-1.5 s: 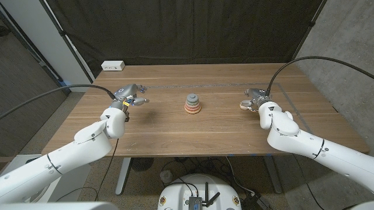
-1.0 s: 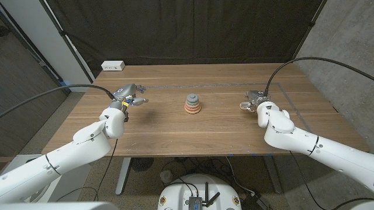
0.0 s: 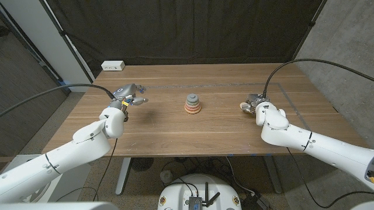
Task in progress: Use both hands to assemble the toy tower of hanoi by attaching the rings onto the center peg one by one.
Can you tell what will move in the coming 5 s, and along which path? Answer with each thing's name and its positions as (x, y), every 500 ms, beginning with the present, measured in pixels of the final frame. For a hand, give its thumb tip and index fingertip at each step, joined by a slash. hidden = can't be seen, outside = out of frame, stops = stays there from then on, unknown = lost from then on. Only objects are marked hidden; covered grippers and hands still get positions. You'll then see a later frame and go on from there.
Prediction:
small beige ring: (244, 106) (244, 106) (243, 106) (243, 106) (242, 106) (242, 106) (242, 102) (242, 98) (241, 95) (235, 93) (229, 91)
right robot hand: (241, 107)/(245, 102) (241, 107)/(245, 102) (241, 107)/(245, 102) (241, 107)/(245, 102) (241, 108)/(244, 102) (240, 108)/(244, 102) (240, 104)/(244, 98) (240, 100)/(244, 95) (239, 97)/(243, 91) (234, 96)/(237, 89) (228, 95)/(231, 87)

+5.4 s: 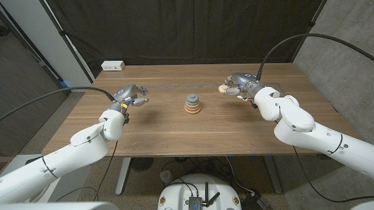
small beige ring: (223, 89) (216, 87) (209, 85) (204, 84) (200, 85) (196, 86) (193, 87) (192, 89) (191, 91) stops
right robot hand: (223, 92)/(226, 85) (217, 90)/(218, 83) (211, 88)/(211, 81) (205, 87)/(205, 81) (201, 88)/(201, 81) (198, 88)/(197, 82) (195, 89)/(194, 83) (193, 91)/(193, 85) (193, 92)/(192, 87) (193, 94)/(192, 89) (193, 96)/(192, 90)

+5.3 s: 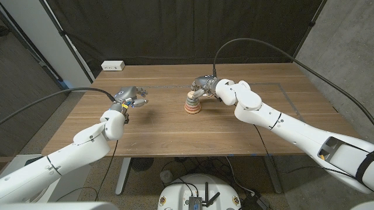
right robot hand: (193, 96)/(192, 90) (194, 97)/(193, 91) (194, 97)/(193, 91) (193, 98)/(193, 92) (193, 99)/(192, 92) (193, 100)/(192, 92) (194, 99)/(193, 91) (198, 95)/(197, 87) (204, 92)/(204, 84) (214, 91)/(215, 82) (225, 91)/(226, 82)

